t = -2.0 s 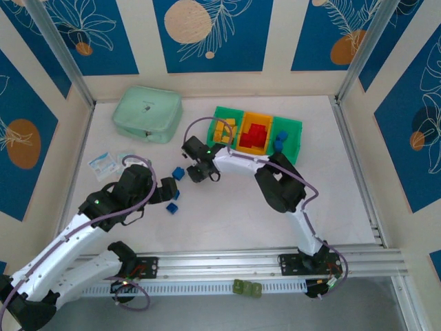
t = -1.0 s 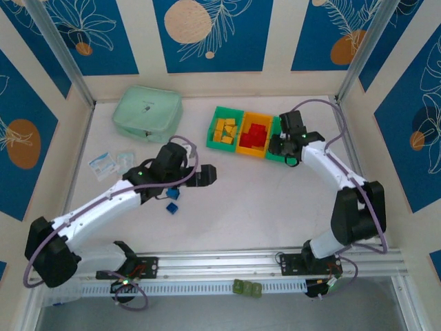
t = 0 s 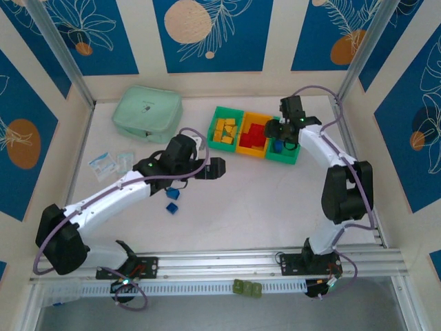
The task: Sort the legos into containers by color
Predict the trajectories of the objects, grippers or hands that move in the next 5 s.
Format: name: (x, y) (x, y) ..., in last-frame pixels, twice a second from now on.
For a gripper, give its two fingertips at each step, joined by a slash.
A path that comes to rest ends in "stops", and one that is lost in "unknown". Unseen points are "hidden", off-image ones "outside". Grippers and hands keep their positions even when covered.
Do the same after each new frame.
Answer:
robot's left gripper: (201, 166)/(223, 166) (184, 172)/(207, 173) (159, 179)/(184, 177) (140, 187)/(166, 182) (136, 189)/(162, 184) (138, 188)/(164, 184) (139, 189)/(166, 184) (156, 185)/(181, 182) (186, 179)/(208, 179) (202, 173)/(223, 173) (198, 171)/(220, 172)
robot's right gripper: (270, 132)/(284, 135) (230, 158)/(247, 156) (194, 175)/(211, 169) (174, 169)/(192, 164) (174, 172)/(191, 167) (186, 176)/(199, 171) (188, 173)/(194, 170) (206, 163)/(213, 161) (260, 140)/(268, 141) (281, 132)/(290, 135) (269, 130)/(283, 132)

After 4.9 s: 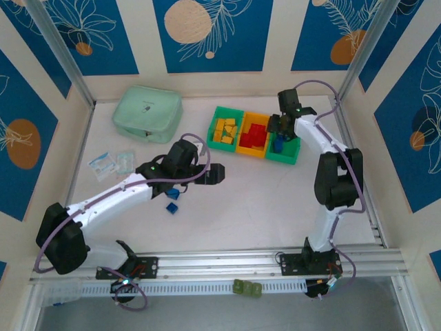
robot's left gripper: (200, 172)/(222, 173) (178, 176)/(202, 176) (150, 189)/(175, 185) (138, 199)/(163, 193) (136, 200)/(161, 194) (135, 200)/(161, 193) (140, 198)/(165, 192) (165, 182)/(189, 180) (186, 173)/(209, 172) stops
robot's right gripper: (273, 129)/(287, 131) (230, 152)/(246, 151) (190, 181)/(207, 177) (171, 193)/(187, 184) (168, 195)/(182, 186) (174, 193)/(181, 187) (182, 184)/(188, 180) (225, 148)/(232, 147) (274, 131)/(282, 133) (284, 127)/(292, 129) (284, 126)/(297, 130)

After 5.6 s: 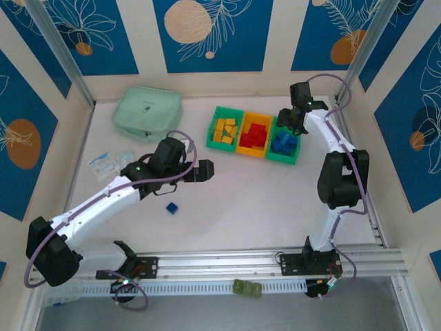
blue lego brick: (172, 208) (172, 208) (172, 208) (172, 208) hidden hidden hidden hidden hidden (284, 141) (284, 141)
robot's left gripper: (187, 169)/(210, 168) (174, 170)/(197, 168) (142, 188)/(167, 183) (124, 204)/(150, 195) (116, 207)/(142, 197) (116, 207)/(142, 197) (129, 198)/(154, 189) (158, 179)/(182, 175) (171, 172)/(194, 168) (154, 153)/(178, 148) (121, 167)/(146, 165)
robot's right gripper: (283, 124)/(300, 127) (248, 134)/(265, 135) (194, 172)/(210, 167) (172, 202)/(188, 193) (165, 209)/(179, 200) (173, 208)/(179, 202) (185, 183)/(192, 180) (254, 141)/(261, 141) (279, 138)/(290, 140) (284, 133)/(308, 139) (289, 166)/(313, 169)

